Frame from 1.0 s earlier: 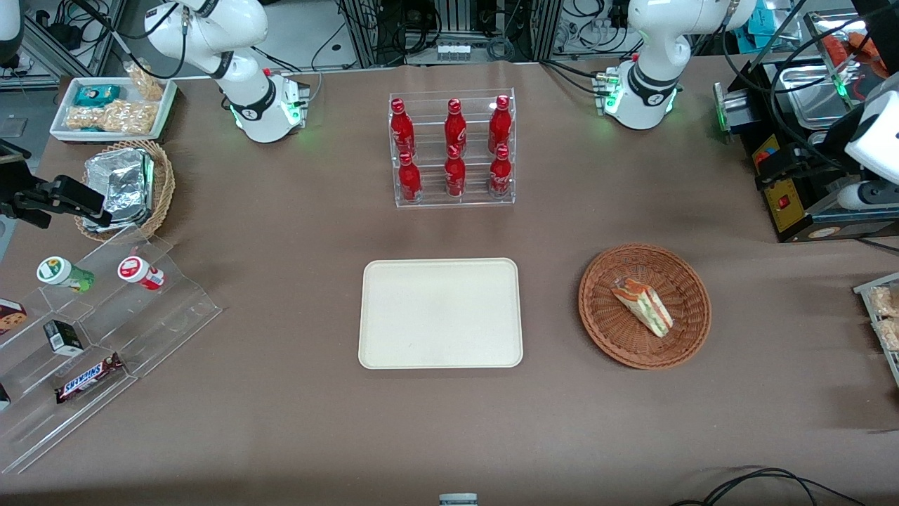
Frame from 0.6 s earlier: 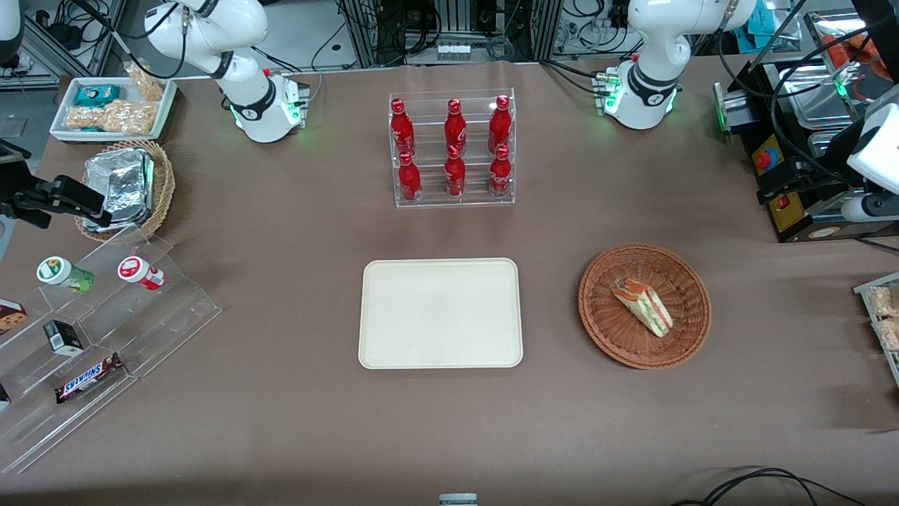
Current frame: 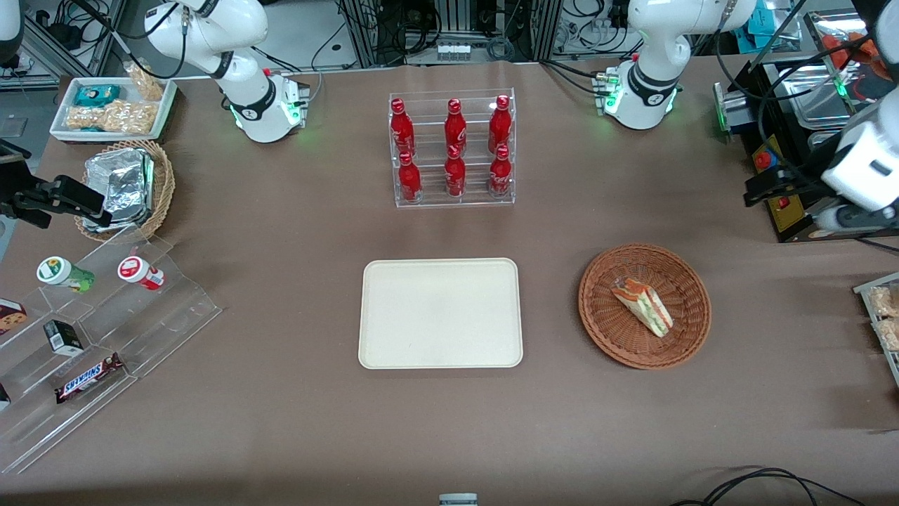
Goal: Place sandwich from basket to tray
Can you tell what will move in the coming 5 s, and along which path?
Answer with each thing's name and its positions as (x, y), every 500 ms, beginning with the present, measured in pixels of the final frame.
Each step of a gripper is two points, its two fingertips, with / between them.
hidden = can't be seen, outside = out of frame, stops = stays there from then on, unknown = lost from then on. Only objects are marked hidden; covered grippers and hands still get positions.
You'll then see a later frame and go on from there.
wrapped triangular sandwich: (643, 306) (643, 306) (643, 306) (644, 306) (647, 306) (566, 318) (484, 321) (447, 318) stops
gripper: (746, 203)/(800, 199) (669, 257)/(712, 249) (638, 296)/(661, 268) (634, 309)/(648, 284) (649, 302)/(654, 296) (581, 306)/(588, 304) (476, 308)/(482, 307) (439, 303)/(445, 302) (431, 305)/(452, 304) (462, 275)/(508, 266) (567, 278)/(609, 256)

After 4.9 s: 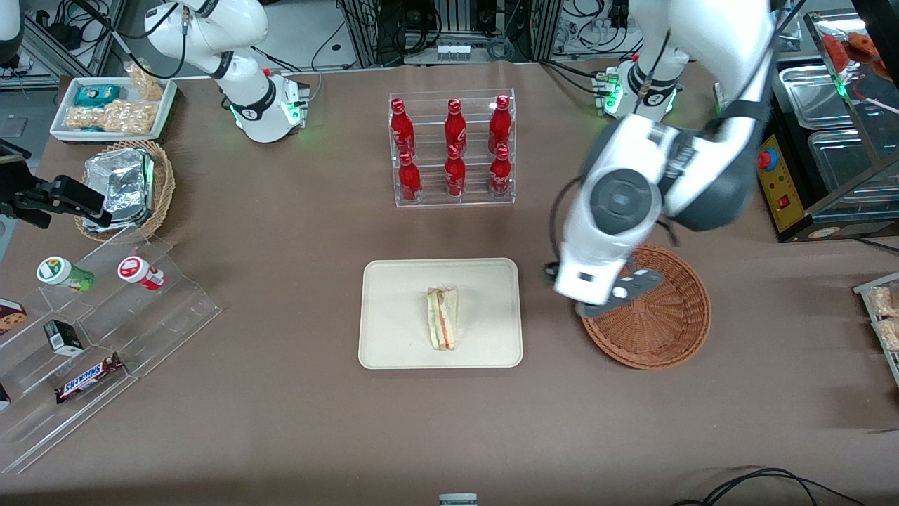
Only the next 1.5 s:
gripper: (558, 278)/(600, 256) (649, 253)/(695, 234) (749, 207)/(804, 200) (813, 204)/(869, 196)

